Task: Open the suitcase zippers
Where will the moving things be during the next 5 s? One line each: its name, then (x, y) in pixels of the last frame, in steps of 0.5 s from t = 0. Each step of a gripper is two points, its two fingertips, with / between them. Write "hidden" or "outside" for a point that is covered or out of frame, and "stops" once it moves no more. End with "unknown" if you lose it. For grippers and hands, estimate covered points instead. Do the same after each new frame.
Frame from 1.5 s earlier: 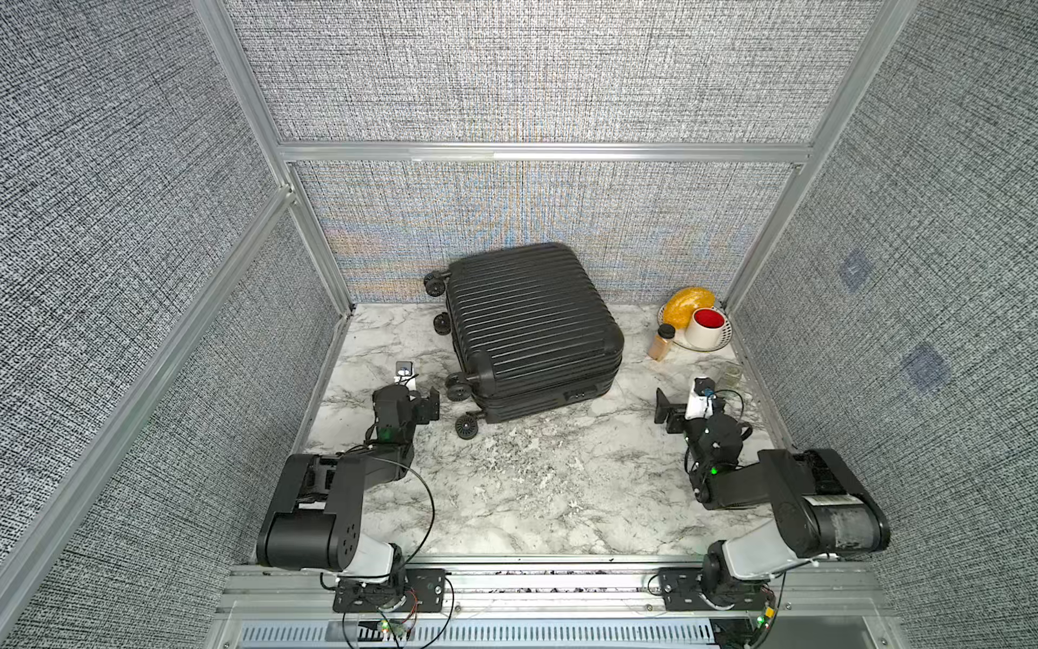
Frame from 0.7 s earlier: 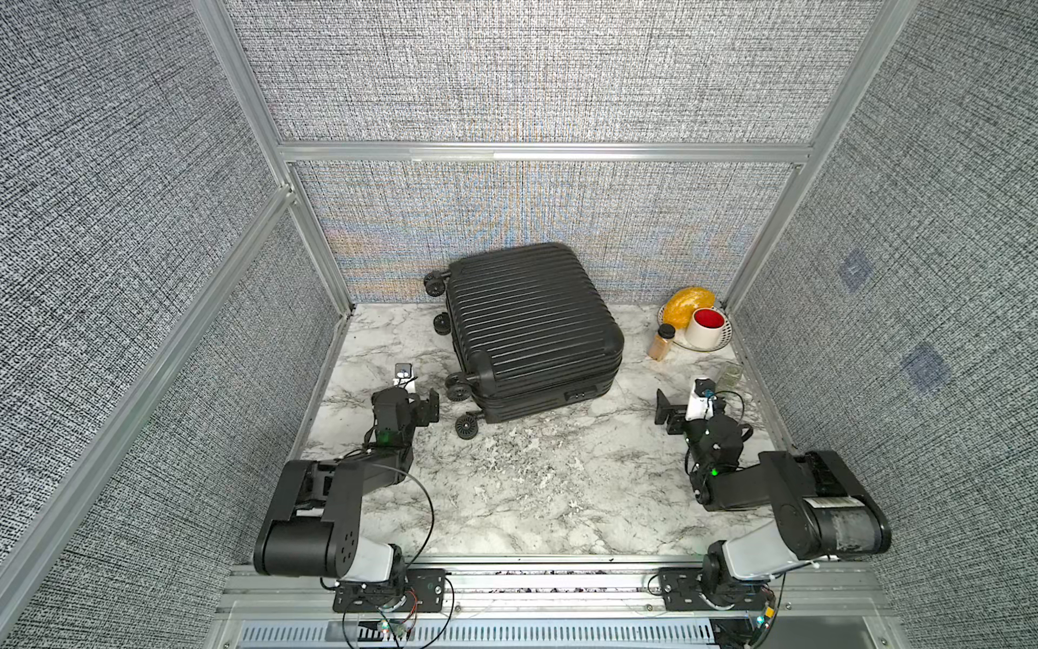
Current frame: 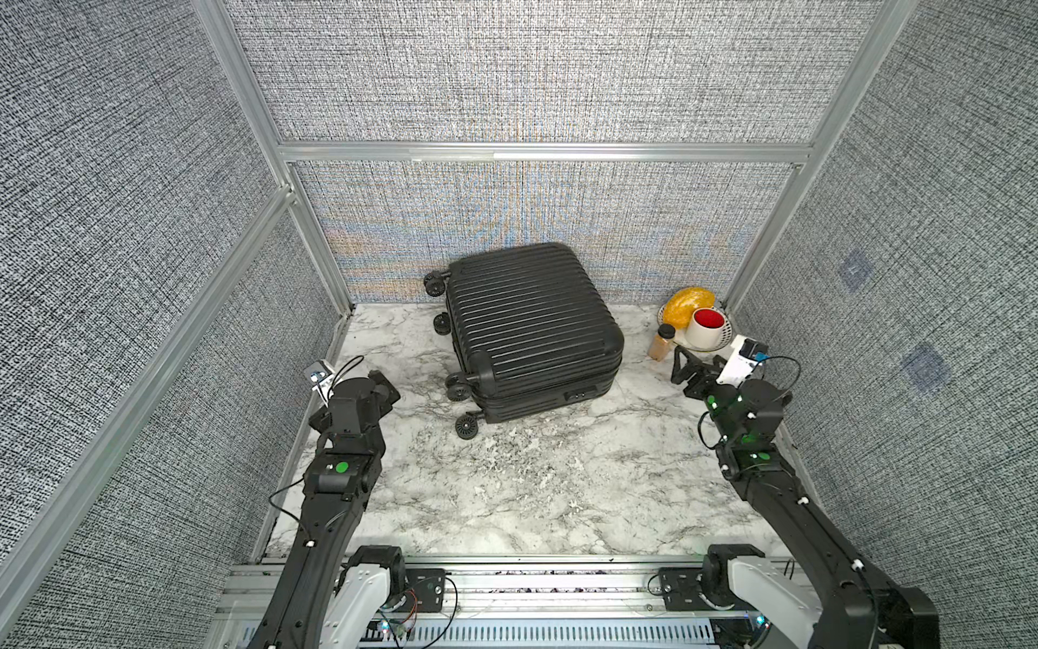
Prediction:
black hard-shell suitcase: (527, 333) (527, 333) (527, 333) (524, 337) (519, 345) (515, 352) (510, 357) stops
robot's left gripper: (332, 402)/(374, 373) (410, 376)/(448, 366) (449, 369)/(480, 362) (478, 376)/(504, 375) (514, 399)/(531, 402) (572, 413)/(593, 422) (573, 405)/(608, 424) (438, 413)/(487, 416) (399, 461)/(447, 451) (428, 447)/(466, 436) (433, 450)/(461, 441)
robot's right gripper: (677, 347)/(712, 357) (639, 358)/(664, 369) (616, 377)/(645, 384) (609, 373)/(634, 386) (613, 358)/(638, 372) (611, 351)/(637, 362) (613, 334)/(638, 344) (643, 376)/(669, 385) (635, 405)/(654, 409) (630, 425)/(645, 427) (609, 440)/(617, 438)

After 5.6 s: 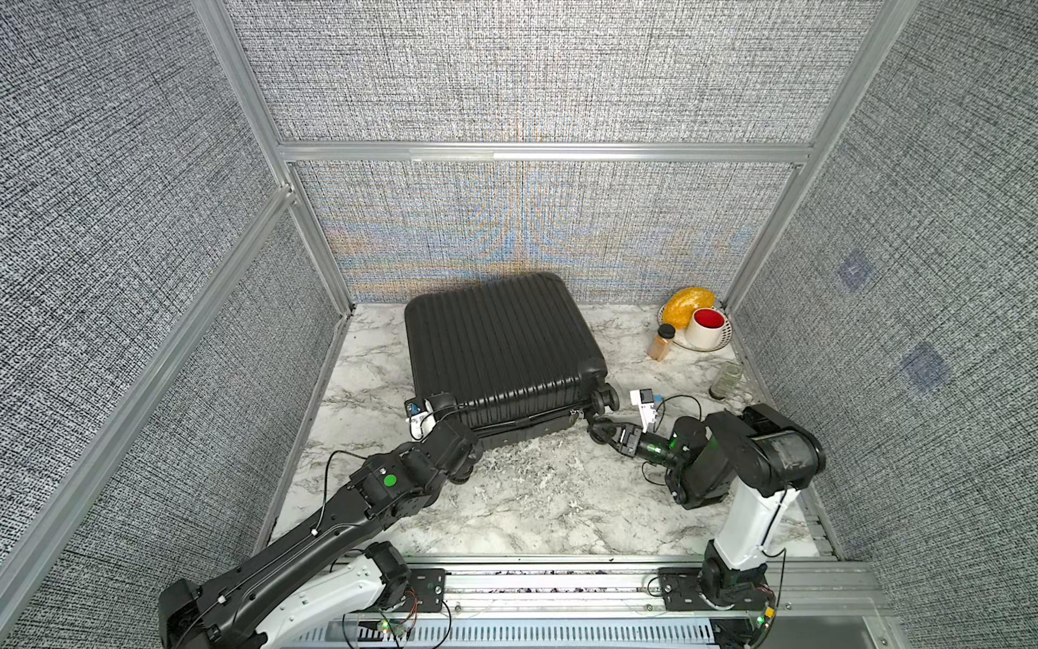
robot's left gripper: (438, 449)/(456, 442) (438, 449)/(457, 442) (438, 449)/(457, 442) (438, 449)/(457, 442) (438, 449)/(457, 442) (438, 449)/(456, 442) (432, 447)/(451, 440) (431, 446)/(449, 438) (419, 436)/(438, 428) (408, 404)/(427, 398) (395, 422)/(435, 409)
robot's right gripper: (593, 426)/(595, 426) (589, 416)/(591, 415) (581, 418)/(582, 417) (578, 417)/(580, 415) (577, 416)/(578, 415) (579, 417)/(579, 417) (592, 411)/(592, 411) (600, 394)/(600, 394) (600, 404)/(600, 404) (583, 426)/(584, 426) (582, 428)/(582, 428)

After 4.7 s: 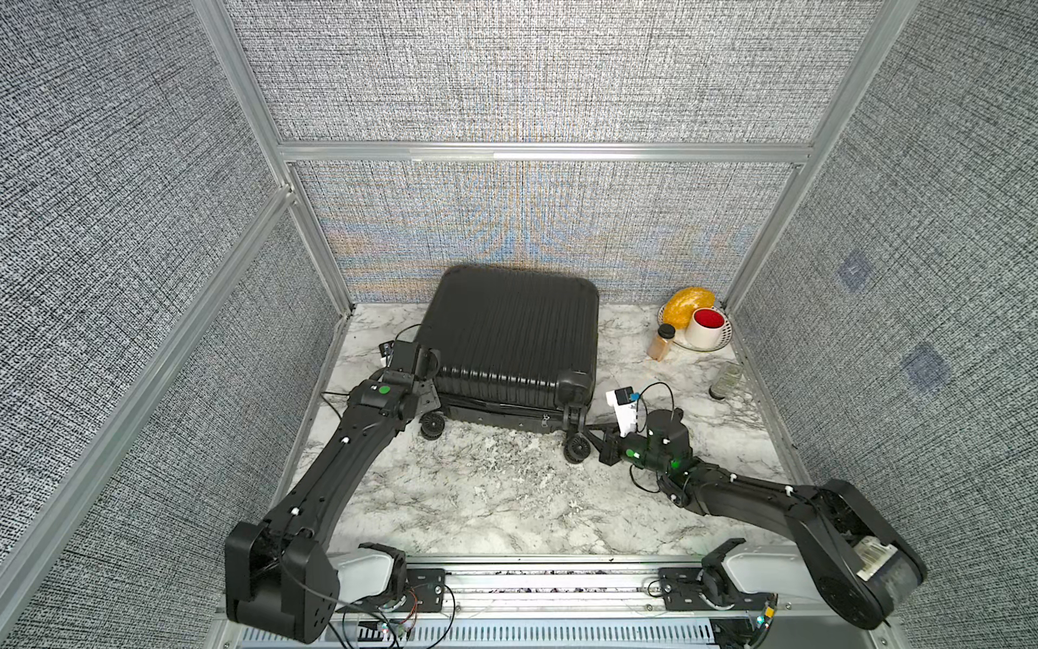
black hard-shell suitcase: (508, 347) (508, 347) (508, 347) (508, 347) (508, 347) (507, 348) (506, 349) (502, 350) (493, 351) (487, 354) (480, 357)
robot's left gripper: (394, 404)/(425, 393) (445, 424)/(484, 422) (547, 410)/(587, 417) (564, 417)/(599, 421) (563, 419)/(589, 421) (564, 422)/(583, 423) (554, 428)/(573, 430) (530, 437)/(550, 441) (498, 441)/(517, 446) (490, 439)/(509, 444) (504, 437)/(521, 449)
robot's right gripper: (581, 429)/(581, 429) (583, 427)/(584, 427) (587, 425)/(588, 425) (588, 424)/(588, 424) (588, 425)/(589, 424) (592, 422)/(592, 422) (598, 412)/(599, 412) (602, 395)/(602, 395) (606, 380)/(606, 380) (595, 402)/(603, 399) (599, 404)/(616, 398)

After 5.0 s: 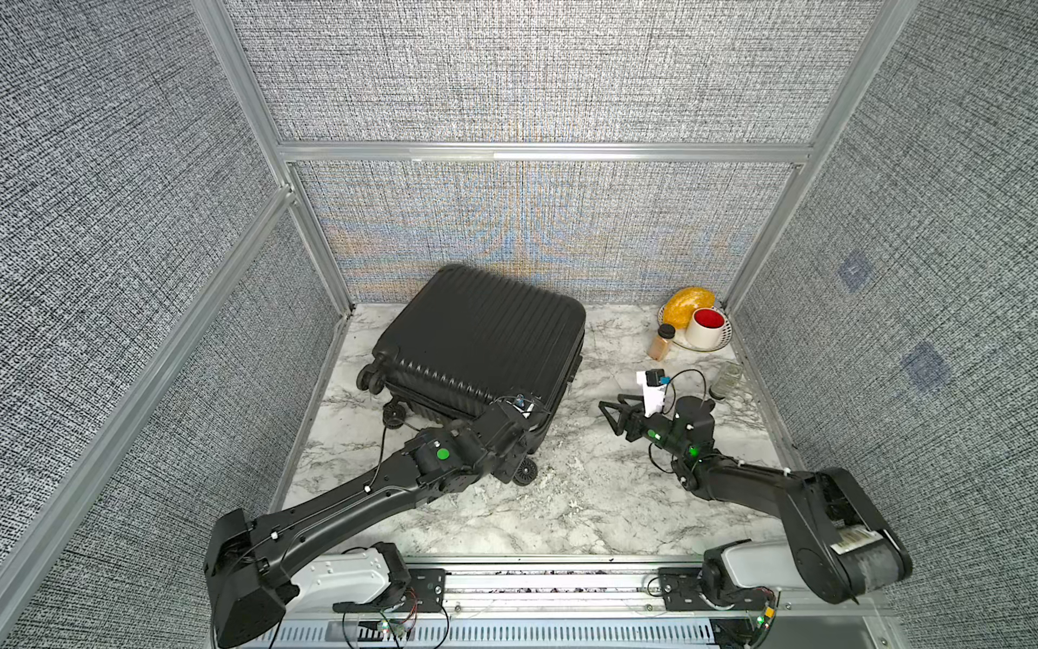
black hard-shell suitcase: (480, 357) (519, 362) (524, 360) (524, 360) (524, 360) (524, 360) (524, 360) (525, 359) stops
robot's left gripper: (504, 437)/(521, 449) (497, 447)/(510, 465) (491, 441)/(502, 458) (491, 441)/(502, 458) (491, 441)/(502, 458) (491, 441)/(502, 458) (491, 440)/(502, 457) stops
robot's right gripper: (599, 404)/(616, 398) (592, 424)/(607, 416) (592, 438)/(604, 429) (588, 432)/(600, 421) (582, 427)/(591, 418) (578, 425)/(585, 420) (581, 422)/(582, 421) (596, 413)/(597, 412) (614, 392)/(615, 392) (625, 387)/(626, 387) (630, 383)/(631, 383)

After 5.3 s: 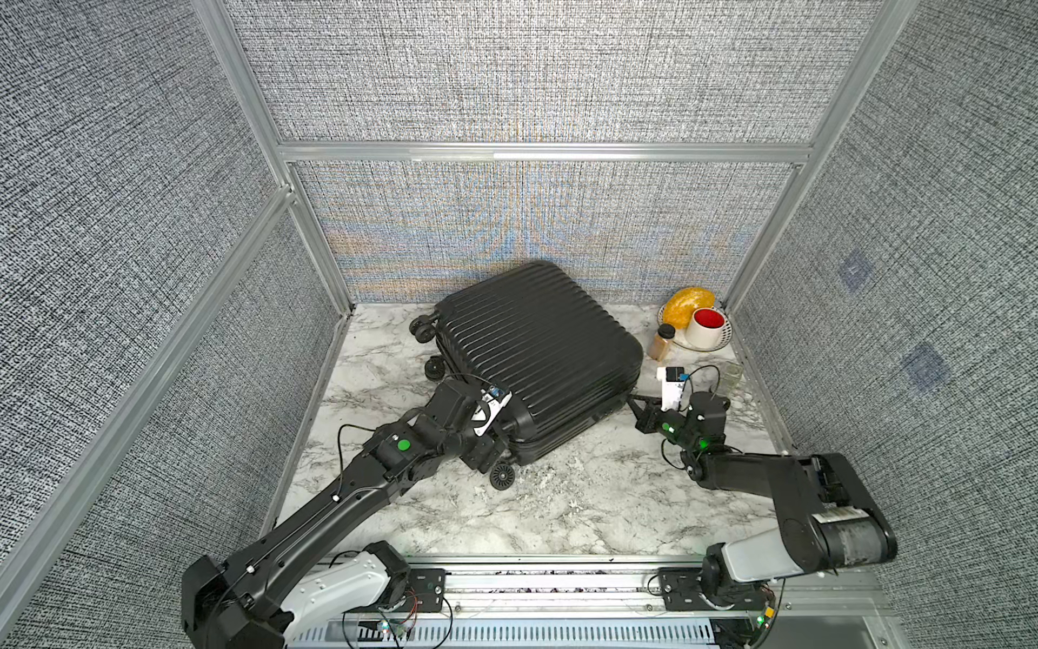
robot's left gripper: (475, 415)/(505, 442) (431, 406)/(474, 419) (405, 418)/(449, 406) (446, 418)/(476, 396) (439, 424)/(455, 391) (449, 417)/(459, 385) (455, 407)/(460, 386) (449, 408)/(452, 393) (445, 412)/(450, 397) (435, 407)/(440, 392) (404, 384)/(426, 353)
robot's right gripper: (626, 396)/(627, 396) (601, 432)/(601, 431) (595, 436)/(596, 435) (595, 435)/(595, 435) (595, 435)/(596, 435) (595, 435)/(596, 435) (596, 435)/(597, 435) (610, 429)/(611, 429) (618, 414)/(619, 414) (611, 417)/(611, 416) (592, 444)/(592, 444)

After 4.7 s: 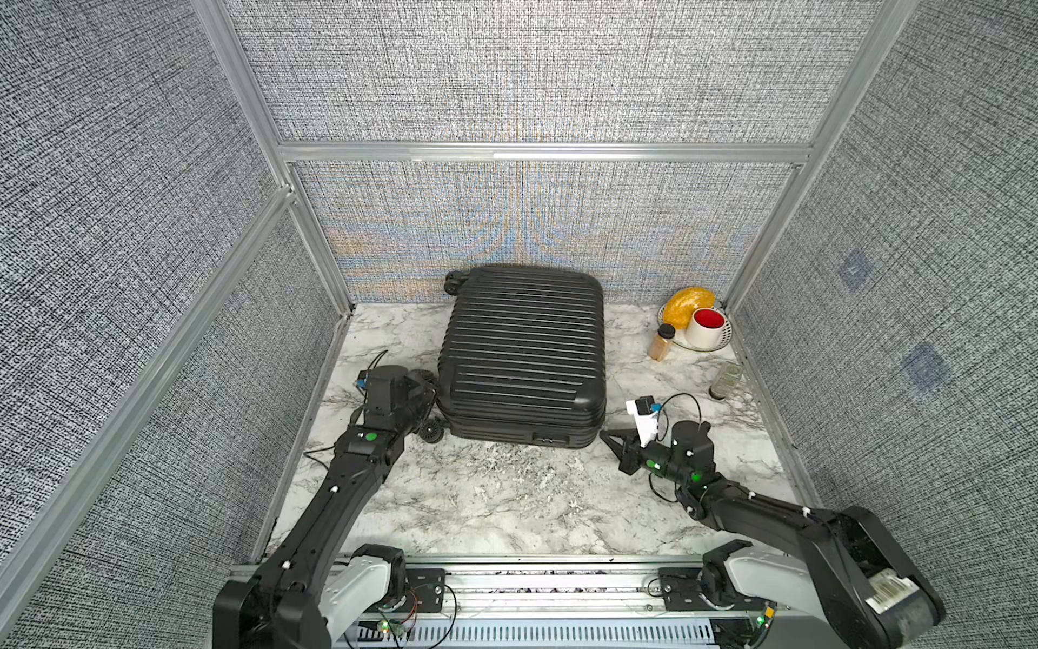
black hard-shell suitcase: (521, 354) (525, 355) (525, 355) (525, 355) (525, 355) (527, 355) (527, 354) (527, 347) (520, 356) (511, 364) (504, 367)
robot's left gripper: (426, 393)/(432, 379) (393, 379)/(424, 349) (503, 348)/(548, 359) (584, 363)/(623, 393) (576, 362)/(610, 394) (574, 369)/(608, 399) (572, 373)/(607, 402) (557, 376)/(591, 405) (478, 378)/(526, 387) (392, 419)/(436, 398) (411, 413)/(447, 386)
robot's right gripper: (601, 432)/(602, 432) (591, 444)/(592, 443) (591, 443)/(591, 442) (591, 443)/(592, 442) (593, 442)/(594, 441) (602, 438)/(603, 438) (609, 421)/(610, 421) (613, 398)/(614, 398) (597, 427)/(597, 427) (541, 459)/(542, 458) (531, 458)/(532, 457)

